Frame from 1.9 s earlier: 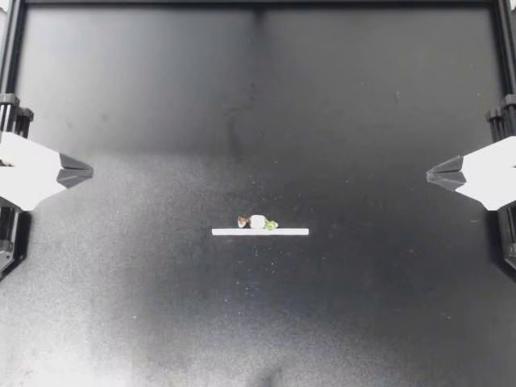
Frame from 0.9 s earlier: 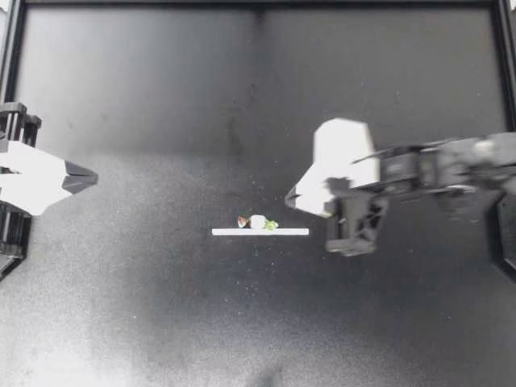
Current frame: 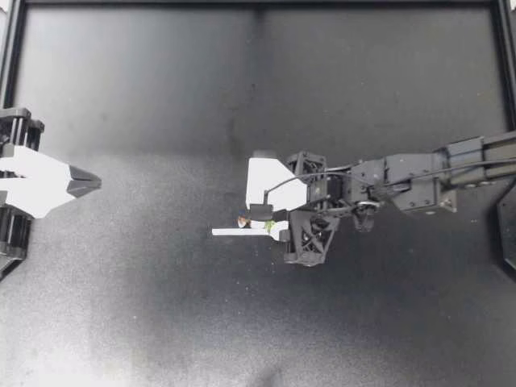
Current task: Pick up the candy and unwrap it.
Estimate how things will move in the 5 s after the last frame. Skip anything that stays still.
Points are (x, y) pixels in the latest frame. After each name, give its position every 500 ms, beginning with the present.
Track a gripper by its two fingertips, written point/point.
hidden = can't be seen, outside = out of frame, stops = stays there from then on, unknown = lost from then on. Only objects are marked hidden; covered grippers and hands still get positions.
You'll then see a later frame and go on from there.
red, white and green candy wrapper: (257, 223) (257, 223) (255, 219) (249, 200) (241, 204) (236, 205) (235, 205) (236, 204) (239, 202) (240, 207) (241, 209)
robot's left gripper: (81, 180)/(80, 183) (81, 180)/(80, 183) (84, 183)/(84, 186) (133, 189)/(132, 205) (180, 179)/(178, 222) (201, 180)/(199, 223) (208, 192)/(207, 210) (201, 200)/(201, 200) (204, 197)/(204, 197) (209, 195)/(209, 195) (204, 197)/(204, 197)
robot's right gripper: (275, 234)/(277, 199) (274, 235)/(277, 203) (276, 218)/(276, 218) (272, 201)/(272, 201) (266, 209)/(266, 209) (262, 207)/(262, 207) (261, 207)/(261, 207) (267, 207)/(267, 207) stops

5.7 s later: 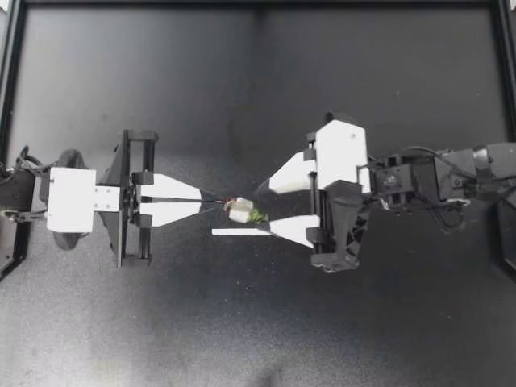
red, white and green candy wrapper: (243, 210) (240, 209) (238, 208) (238, 208) (238, 208) (235, 206) (232, 204) (233, 202) (238, 200) (237, 190) (237, 182)
small white candy piece: (240, 210) (239, 209) (238, 208) (237, 208) (235, 209) (235, 207) (235, 206) (246, 251) (265, 326) hidden hidden
robot's left gripper: (206, 198)/(206, 198) (203, 198)/(203, 198) (203, 198)/(203, 198) (203, 198)/(203, 198) (201, 197)/(201, 197) (199, 168)/(199, 222) (220, 172)/(221, 222) (226, 164)/(230, 211) (227, 155)/(232, 197) (222, 163)/(225, 189) (211, 169)/(211, 176)
robot's right gripper: (266, 236)/(266, 182) (261, 213)/(263, 163) (247, 216)/(251, 171) (247, 207)/(249, 185) (247, 193)/(247, 193) (241, 189)/(241, 189) (241, 190)/(241, 190) (246, 194)/(246, 194) (255, 202)/(255, 202) (258, 187)/(258, 187) (262, 189)/(263, 185)

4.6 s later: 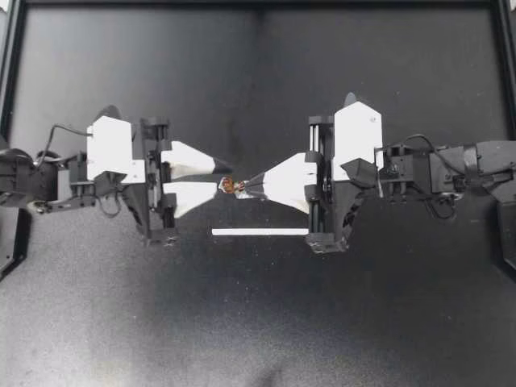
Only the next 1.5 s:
red, white and green candy wrapper: (236, 188) (238, 180) (239, 172) (240, 168)
robot's left gripper: (219, 166)/(222, 185) (208, 169)/(209, 176) stops
robot's right gripper: (258, 186)/(258, 186) (265, 192)/(265, 182) (273, 208)/(275, 167) (291, 202)/(292, 161)

